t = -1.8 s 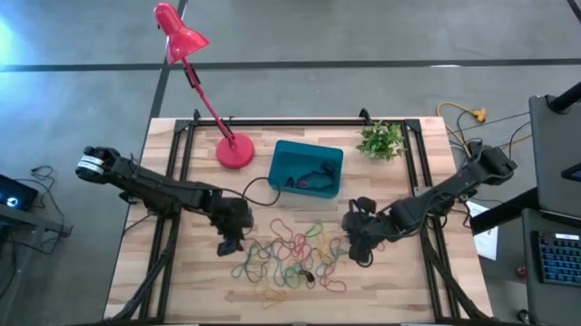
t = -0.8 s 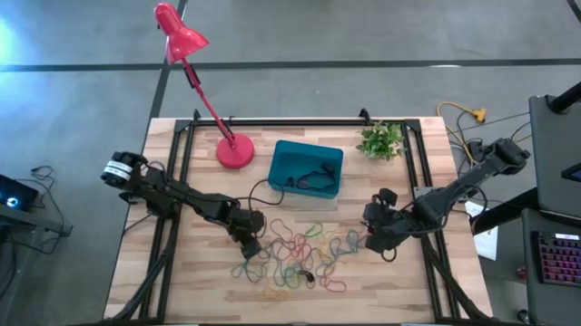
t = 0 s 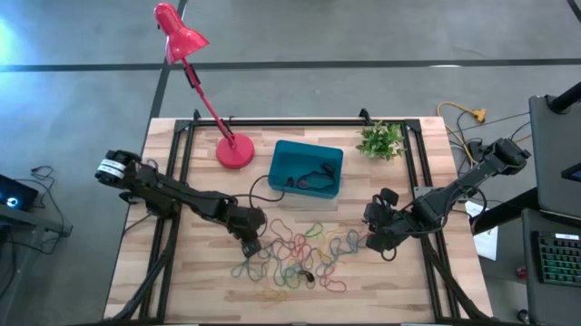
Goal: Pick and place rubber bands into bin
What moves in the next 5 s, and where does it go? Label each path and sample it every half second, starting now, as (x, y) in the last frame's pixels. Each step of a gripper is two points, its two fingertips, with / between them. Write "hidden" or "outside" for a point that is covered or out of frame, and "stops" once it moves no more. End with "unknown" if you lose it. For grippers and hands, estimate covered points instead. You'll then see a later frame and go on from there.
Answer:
teal rubber band: (256, 267) (264, 250) (281, 209) (289, 175) stops
blue rubber band: (348, 244) (348, 244) (348, 244) (348, 244) (348, 244) (348, 244) (348, 244) (347, 244) (341, 241) (332, 212) (324, 174)
robot's left gripper: (258, 243)/(258, 243) (275, 227)/(275, 227) (292, 198)/(292, 198) (291, 157)/(291, 157) (290, 157)/(291, 160) (284, 158)/(288, 165) (283, 158)/(286, 165) (283, 157)/(286, 164) (278, 163)/(281, 170) (273, 184)/(275, 192) (266, 204)/(267, 212)
robot's right gripper: (363, 220)/(364, 216) (362, 219)/(363, 216) (361, 220)/(362, 217) (352, 225)/(353, 222) (349, 232)/(351, 226) (353, 246)/(354, 238) (349, 253)/(351, 246) (349, 251)/(351, 247) (341, 247)/(341, 247) (325, 195)/(325, 195) (329, 160)/(329, 160)

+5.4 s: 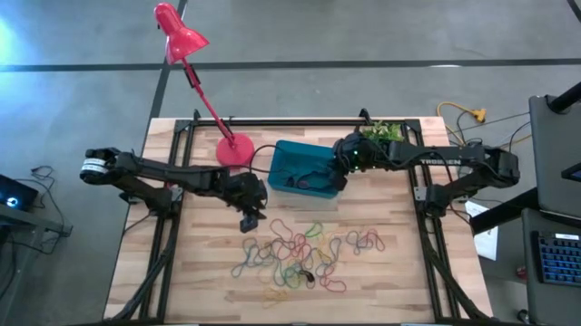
teal rubber band: (244, 258) (244, 258) (244, 258) (244, 258) (244, 258) (244, 258) (247, 253) (252, 244) (253, 244) (255, 244) (267, 215)
robot's left gripper: (265, 209)/(266, 217) (260, 221)/(259, 229) (251, 232)/(249, 240) (252, 241)/(250, 249) (254, 245)/(253, 253) (253, 247)/(253, 248) (257, 246)/(257, 246) (253, 236)/(253, 236) (253, 235)/(253, 235) (253, 235)/(253, 235) (275, 219)/(275, 219)
robot's right gripper: (326, 165)/(327, 163) (323, 186)/(325, 178) (332, 213)/(332, 205) (333, 217)/(334, 211) (333, 218)/(334, 212) (334, 217)/(334, 212) stops

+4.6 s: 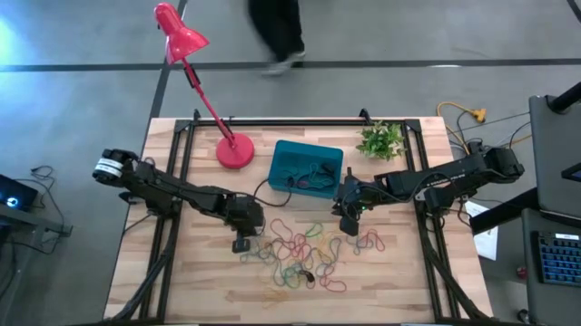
teal rubber band: (255, 244) (270, 207) (284, 170) (290, 165) stops
robot's left gripper: (256, 235)/(256, 235) (279, 210)/(279, 210) (288, 151)/(288, 151) (290, 154)/(290, 154) (290, 153)/(291, 158) (279, 175)/(280, 179) (248, 218)/(247, 223) stops
robot's right gripper: (332, 213)/(332, 210) (331, 213)/(332, 210) (329, 213)/(329, 210) (327, 211)/(328, 208) (325, 208)/(326, 205) (326, 212)/(326, 209) (332, 222)/(332, 219) (356, 245)/(355, 238) (354, 243)/(354, 235) (356, 249)/(355, 242) (357, 246)/(357, 243)

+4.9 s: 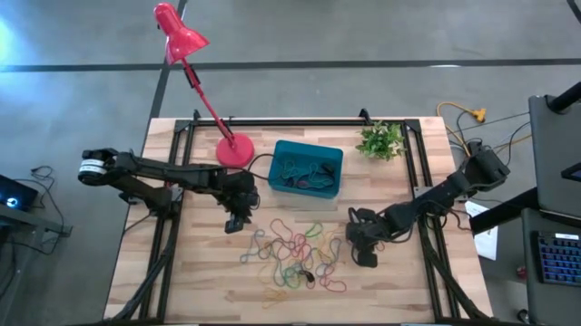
blue rubber band: (359, 242) (353, 233) (348, 225) (343, 216) (339, 169) (323, 168) (315, 173) (310, 175) stops
robot's left gripper: (251, 217)/(251, 222) (252, 215)/(251, 220) (252, 215)/(252, 220) (254, 213)/(254, 218) (262, 211)/(262, 216) (265, 207)/(265, 213) (265, 207)/(265, 213) (252, 217)/(251, 223) (250, 225)/(250, 231) (256, 230)/(256, 236) (254, 233)/(254, 238)
robot's right gripper: (356, 247)/(356, 243) (358, 244)/(358, 244) (348, 237)/(348, 237) (341, 210)/(341, 210) (338, 160)/(338, 160) (325, 160)/(325, 160) (318, 171)/(320, 167) (321, 190)/(322, 183) (333, 208)/(334, 201) stops

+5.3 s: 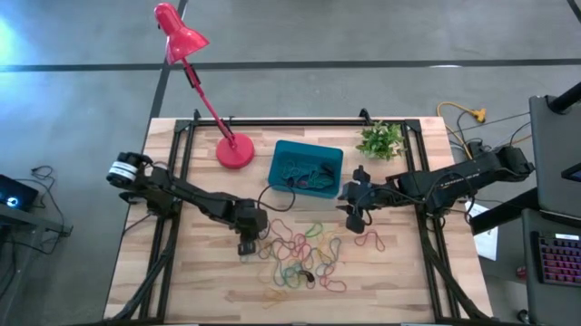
blue rubber band: (253, 247) (257, 237) (260, 227) (271, 206) (284, 182) (291, 172) stops
robot's left gripper: (256, 234)/(256, 238) (258, 236)/(258, 236) (268, 220)/(268, 220) (276, 177)/(276, 177) (286, 163)/(286, 163) (291, 162)/(293, 166) (287, 166)/(289, 171) (287, 174)/(289, 180) stops
robot's right gripper: (337, 207)/(338, 201) (337, 205)/(338, 200) (337, 205)/(338, 200) (337, 204)/(337, 201) (337, 207)/(338, 203) (338, 215)/(340, 211) (363, 239)/(364, 235) (376, 238)/(379, 233) stops

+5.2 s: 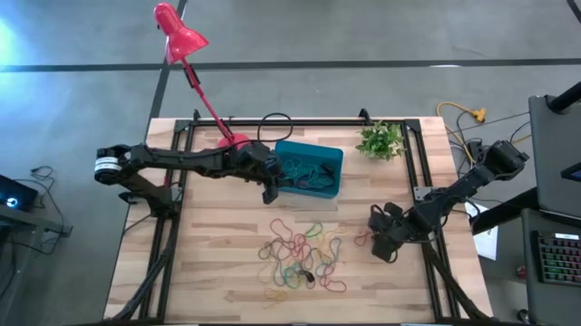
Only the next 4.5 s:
red rubber band: (369, 240) (365, 239) (358, 232) (340, 197) (327, 172) (319, 171) (310, 179) stops
robot's left gripper: (287, 177)/(288, 183) (287, 177)/(288, 183) (287, 179)/(289, 185) (287, 179)/(289, 185) (288, 180)/(289, 186) (288, 179)/(290, 186) (289, 179)/(291, 185) (275, 206)/(274, 212) (279, 219)/(276, 226) (279, 227)/(276, 233)
robot's right gripper: (373, 237)/(375, 232) (372, 233)/(372, 233) (357, 232)/(357, 232) (336, 205)/(336, 205) (336, 161)/(336, 161) (326, 160)/(326, 159) (319, 169)/(320, 167) (321, 195)/(322, 187) (333, 218)/(333, 211) (339, 233)/(340, 227)

